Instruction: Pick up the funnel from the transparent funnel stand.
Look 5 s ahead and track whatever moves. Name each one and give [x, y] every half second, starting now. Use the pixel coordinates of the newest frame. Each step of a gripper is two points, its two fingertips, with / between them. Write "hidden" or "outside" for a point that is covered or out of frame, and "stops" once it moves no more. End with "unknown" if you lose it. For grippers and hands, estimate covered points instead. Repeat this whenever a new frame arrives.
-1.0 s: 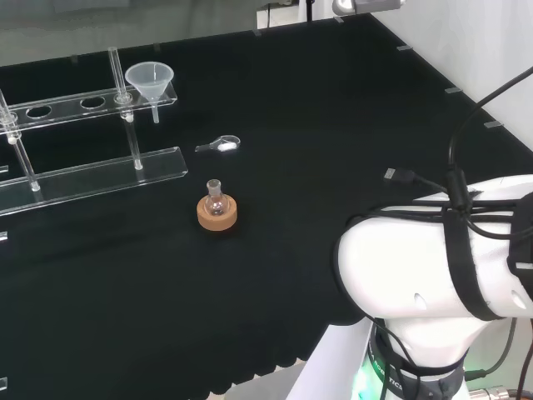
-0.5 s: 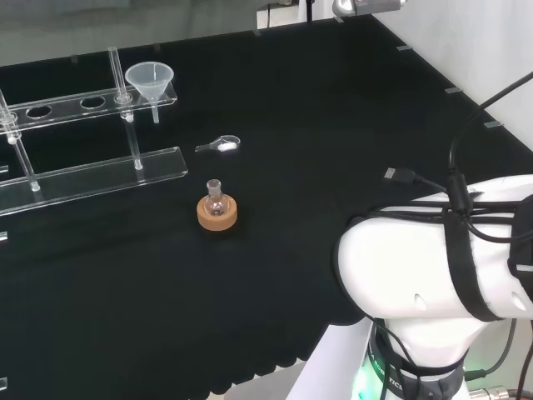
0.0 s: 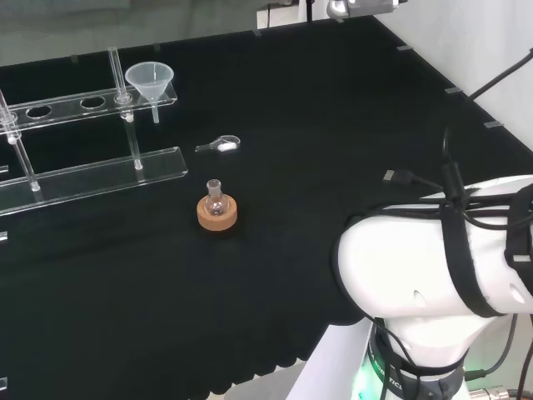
robot gripper: outside outside outside [188, 34]/[195, 12] [160, 41]/[169, 16] [160, 45]/[168, 20] [134, 72]/[143, 44] [129, 85]/[138, 55] [125, 93]/[135, 62] [125, 99]/[135, 67] [129, 102]/[138, 70]

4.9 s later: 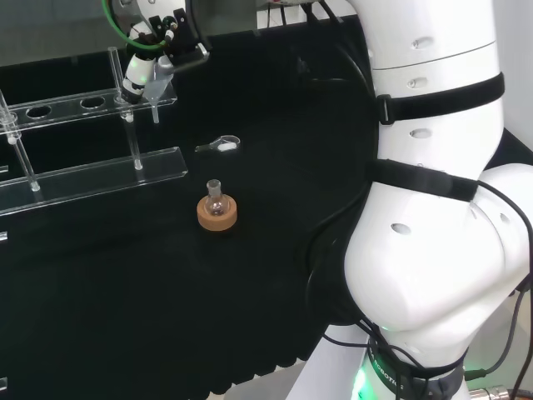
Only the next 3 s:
translucent plastic funnel: [151, 85] [151, 85] [151, 85] [151, 85] [149, 77] [145, 65] [141, 52]
robot gripper: [128, 102]/[137, 70] [134, 103]/[142, 72] [135, 102]/[142, 73] [137, 101]/[142, 81] [138, 94]/[142, 78] [138, 83]/[142, 67] [139, 73]/[142, 57]

